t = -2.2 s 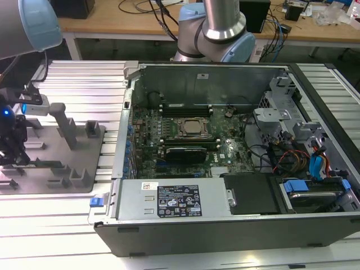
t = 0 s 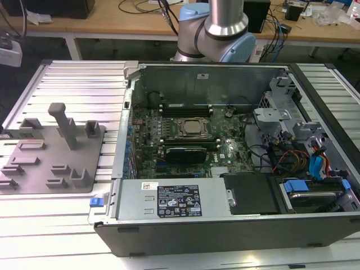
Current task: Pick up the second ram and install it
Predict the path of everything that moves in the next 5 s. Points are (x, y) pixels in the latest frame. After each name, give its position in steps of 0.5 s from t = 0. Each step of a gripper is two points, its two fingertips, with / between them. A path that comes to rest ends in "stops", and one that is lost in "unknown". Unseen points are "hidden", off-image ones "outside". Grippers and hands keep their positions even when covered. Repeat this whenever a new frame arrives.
green RAM stick: (4, 134) (0, 127) (0, 119) (0, 102) (0, 87) (0, 86) (0, 84) (0, 83) (1, 83) (1, 83) (10, 83)
gripper: outside outside outside outside outside outside outside outside outside outside (7, 91)/(7, 91)

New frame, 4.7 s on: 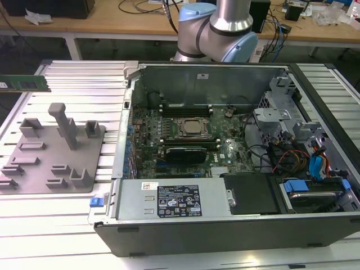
green RAM stick: (2, 83) (15, 83) (35, 83) (58, 83) (78, 84) (97, 84) (116, 84) (133, 84) (157, 84) (176, 85) (191, 85)
gripper: outside (12, 91)/(12, 91) (29, 91)/(29, 91) (51, 91)/(51, 91) (72, 91)/(72, 91) (87, 91)/(87, 91) (112, 90)/(112, 90) (127, 90)/(127, 90) (149, 90)/(149, 90) (169, 90)/(169, 90) (183, 90)/(183, 90)

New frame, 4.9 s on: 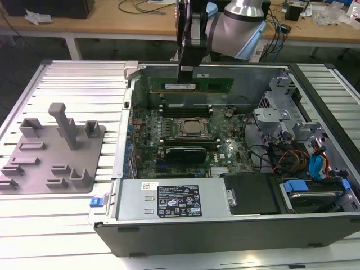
green RAM stick: (191, 85) (190, 87) (189, 88) (188, 90) (188, 92) (187, 97) (187, 101) (188, 104) (188, 108) (189, 111) (189, 112)
gripper: (183, 90)/(183, 90) (183, 89)/(183, 89) (182, 88)/(182, 88) (181, 92)/(181, 92) (180, 98)/(180, 98) (180, 102)/(180, 102) (180, 106)/(180, 106) (181, 110)/(181, 110) (183, 114)/(183, 114) (183, 115)/(183, 115) (183, 117)/(183, 117)

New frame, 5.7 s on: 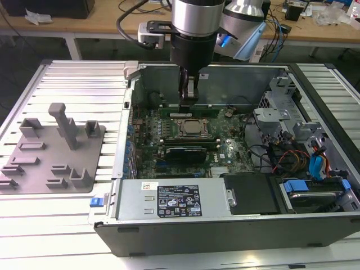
green RAM stick: (188, 114) (188, 117) (188, 120) (188, 120) (188, 121) (188, 121) (188, 123) (187, 124) (187, 125) (188, 127) (188, 129)
gripper: (182, 118)/(182, 118) (182, 122)/(182, 122) (181, 125)/(181, 125) (181, 125)/(181, 125) (181, 125)/(181, 125) (181, 126)/(181, 126) (181, 128)/(181, 128) (181, 129)/(181, 129) (181, 130)/(181, 130) (181, 133)/(181, 133) (181, 135)/(181, 135)

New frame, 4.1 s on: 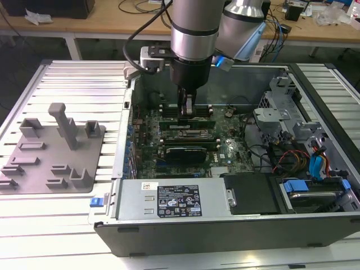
green RAM stick: (187, 125) (188, 127) (189, 129) (189, 131) (190, 133) (190, 134) (190, 135) stops
gripper: (181, 130)/(181, 130) (181, 134)/(181, 134) (182, 135)/(182, 135) (185, 137)/(185, 137) (185, 138)/(185, 138) (185, 139)/(185, 139) (184, 140)/(184, 140) stops

